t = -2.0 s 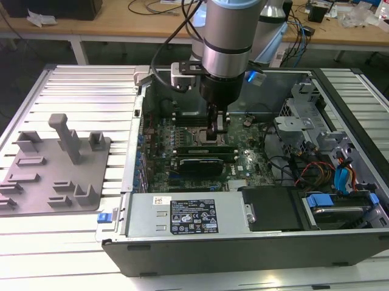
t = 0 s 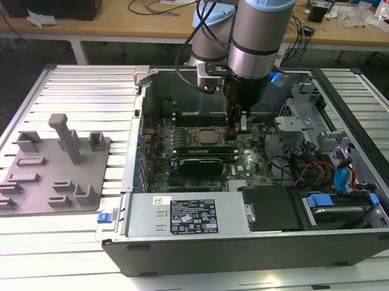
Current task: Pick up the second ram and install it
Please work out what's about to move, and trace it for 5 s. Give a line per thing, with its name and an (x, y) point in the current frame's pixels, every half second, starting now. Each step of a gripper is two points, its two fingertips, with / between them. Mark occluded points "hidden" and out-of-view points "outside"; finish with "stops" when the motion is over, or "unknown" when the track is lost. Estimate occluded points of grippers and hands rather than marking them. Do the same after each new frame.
gripper: (228, 144)/(228, 144) (230, 146)/(230, 146) (230, 147)/(230, 147) (230, 149)/(230, 149) (230, 150)/(230, 150) (230, 152)/(230, 152) (230, 153)/(230, 153) (229, 153)/(229, 153) (231, 148)/(231, 148) (231, 147)/(231, 147) (227, 147)/(227, 147)

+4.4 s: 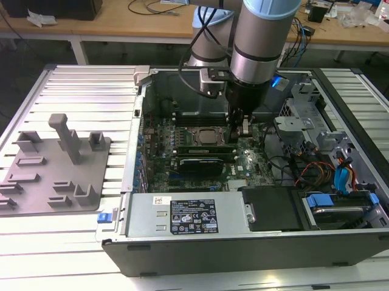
gripper: (231, 147)/(231, 147) (229, 147)/(229, 147) (221, 147)/(221, 147) (213, 148)/(213, 148) (201, 148)/(201, 148) (196, 149)/(196, 149) (195, 151)/(195, 151) (194, 153)/(194, 153) (194, 154)/(194, 154) (194, 154)/(194, 154) (195, 143)/(195, 143)

